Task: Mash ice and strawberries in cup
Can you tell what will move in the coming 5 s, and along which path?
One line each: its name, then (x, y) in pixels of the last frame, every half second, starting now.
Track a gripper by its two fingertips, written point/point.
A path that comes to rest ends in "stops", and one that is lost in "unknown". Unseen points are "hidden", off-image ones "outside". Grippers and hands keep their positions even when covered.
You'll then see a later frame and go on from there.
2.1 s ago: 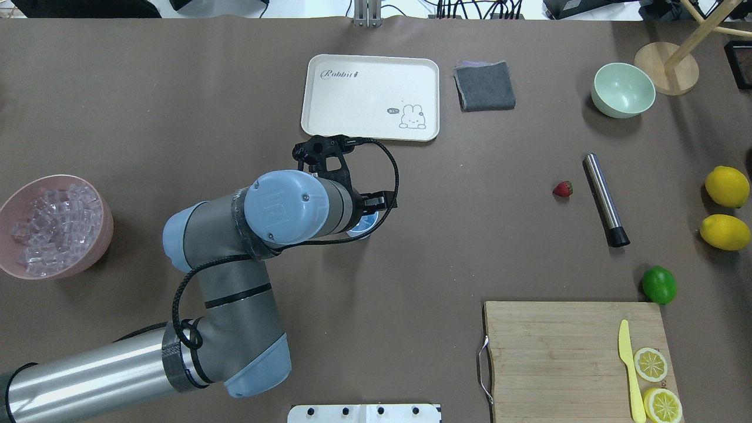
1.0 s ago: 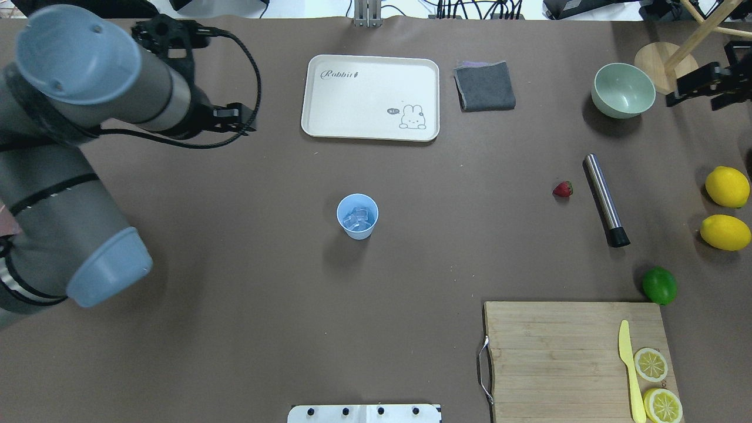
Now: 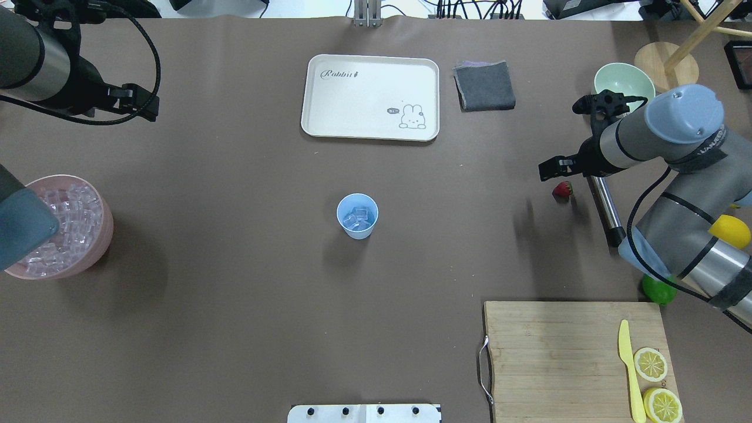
red strawberry: (563, 189) (562, 189) (561, 189) (547, 179) (475, 148) (397, 161) hidden (354, 210) (352, 215) (350, 222) (350, 222)
robot's left gripper: (94, 110)/(151, 115) (92, 108)/(149, 111) (94, 107)/(150, 110) (96, 109)/(153, 112) (101, 107)/(156, 111) (103, 101)/(158, 104) (102, 99)/(156, 101) (100, 97)/(154, 100) (102, 96)/(156, 98) stops
robot's right gripper: (541, 177)/(579, 173) (537, 187)/(575, 183) (544, 190)/(574, 187) (545, 183)/(559, 182) (467, 141)/(481, 141) (378, 152)/(394, 153) (352, 190)/(368, 189) (348, 200)/(364, 199) (340, 205)/(381, 202) (387, 158)/(432, 159) (525, 119)/(568, 117)

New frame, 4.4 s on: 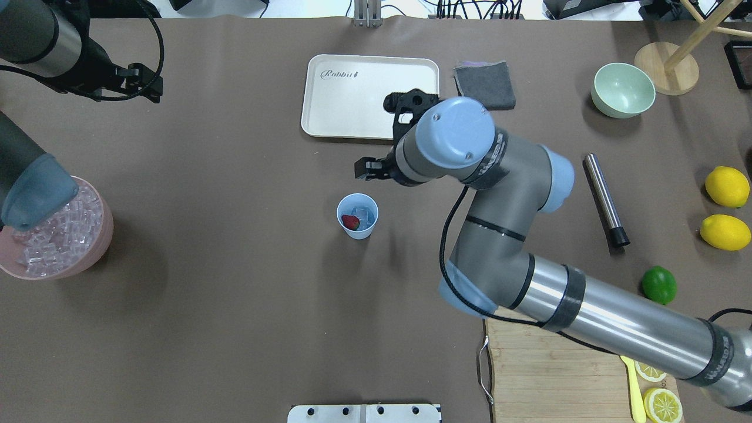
steel muddler with black tip: (605, 200) (605, 200) (605, 200) (605, 200) (605, 200) (605, 200) (606, 200) (607, 189) (618, 151) (599, 120) (547, 112)
robot's left gripper: (101, 95)/(155, 97) (102, 92)/(157, 94) (106, 88)/(160, 91) (107, 87)/(161, 90) (107, 85)/(161, 89) (107, 85)/(161, 88) (107, 84)/(161, 87) (107, 83)/(161, 87) (104, 82)/(159, 85) (85, 70)/(140, 72) (5, 58)/(66, 55)
robot's right gripper: (369, 174)/(414, 174) (491, 121)/(534, 121) (602, 133)/(643, 127) (594, 151)/(634, 143) (585, 164)/(623, 155) (579, 170)/(616, 162) (580, 174)/(600, 171) (583, 164)/(594, 163) (595, 120)/(608, 119) (579, 80)/(593, 77) (521, 74)/(534, 70)

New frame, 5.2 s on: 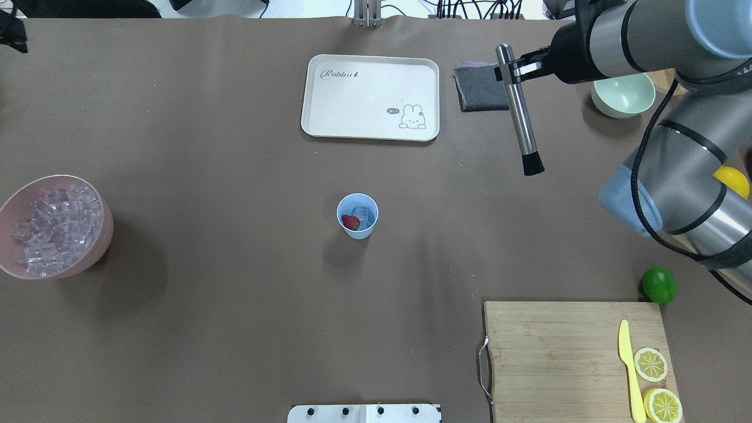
steel muddler with black tip: (519, 109) (470, 136) (419, 163) (367, 167) (336, 147) (342, 131) (347, 142) (352, 156) (356, 156) (358, 151) (359, 145)
robot's left gripper: outside/(17, 46) outside outside outside outside outside outside outside outside outside outside
robot's right gripper: (495, 74)/(508, 69) (465, 86)/(477, 80) (396, 137)/(408, 130) (361, 136)/(374, 127) (312, 120)/(325, 112) (330, 90)/(343, 82) (328, 114)/(341, 107) (335, 129)/(347, 121) (343, 135)/(355, 128) (347, 142)/(360, 135) (344, 122)/(356, 114)

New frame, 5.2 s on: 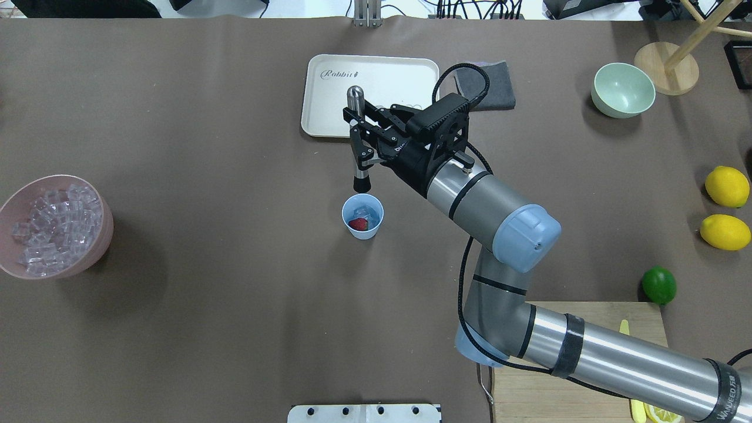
steel muddler with black tip: (358, 140) (361, 148) (369, 170) (368, 138) (377, 105) (451, 85) (559, 107) (605, 157) (621, 183) (627, 193) (620, 198)
robot's left gripper: outside outside outside outside outside outside outside outside/(27, 62) outside/(57, 72) (3, 76)/(61, 74) (5, 77)/(63, 75)
robot's right gripper: (343, 111)/(356, 104) (344, 122)/(357, 114) (353, 146)/(365, 139) (346, 130)/(359, 123) (355, 69)/(370, 63) (452, 30)/(466, 27) (567, 54)/(582, 55) (589, 134)/(603, 134) (605, 160)/(617, 159) (609, 169)/(622, 168) (602, 171)/(622, 169)

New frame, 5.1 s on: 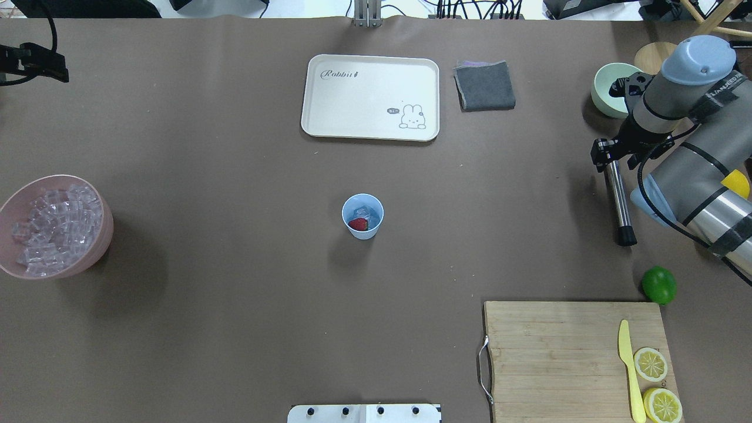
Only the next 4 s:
robot's left gripper: (5, 77)/(63, 76) (9, 76)/(67, 75) (7, 81)/(63, 87) outside outside outside outside outside outside
robot's right gripper: (599, 170)/(625, 168) (605, 138)/(649, 136) (735, 108)/outside outside outside outside outside outside outside

